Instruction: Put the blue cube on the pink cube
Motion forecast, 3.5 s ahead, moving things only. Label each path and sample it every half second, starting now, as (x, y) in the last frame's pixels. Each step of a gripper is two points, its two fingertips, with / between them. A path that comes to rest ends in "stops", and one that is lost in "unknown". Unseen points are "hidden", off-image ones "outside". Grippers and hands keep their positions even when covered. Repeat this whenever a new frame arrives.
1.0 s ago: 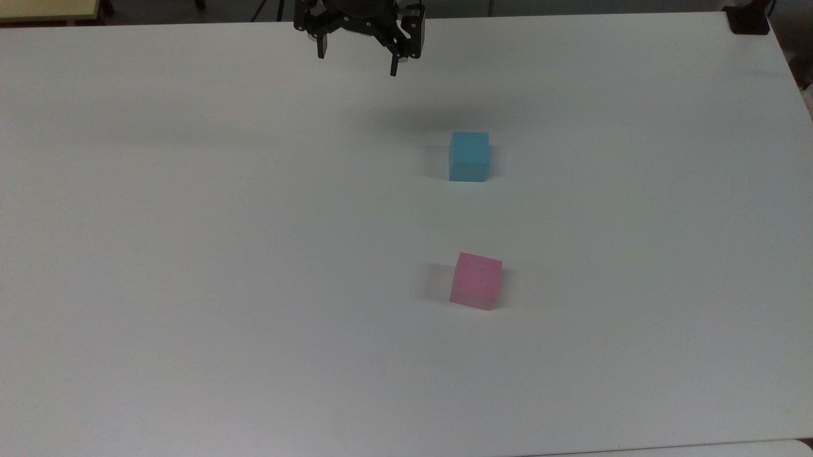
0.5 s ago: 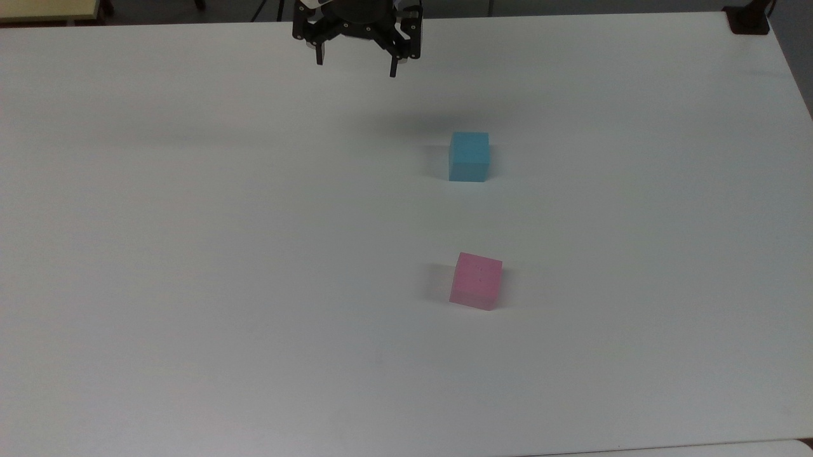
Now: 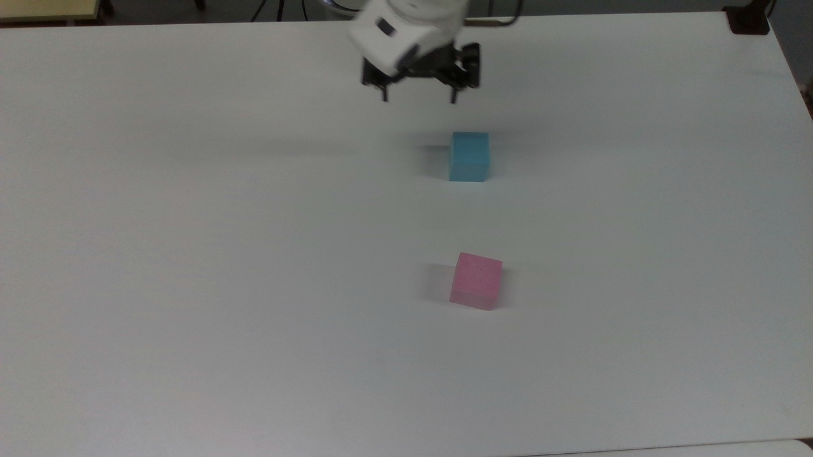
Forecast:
blue cube: (469, 156) (469, 156) (471, 156) (488, 158) (467, 229) (482, 259) (484, 267) (484, 268)
gripper: (386, 97)/(448, 99) (452, 146)/(505, 142) (450, 152)/(494, 150) (470, 152)/(507, 151) (447, 229)/(487, 230) (465, 252)/(503, 253) (461, 255)/(510, 256) (453, 216)/(519, 220)

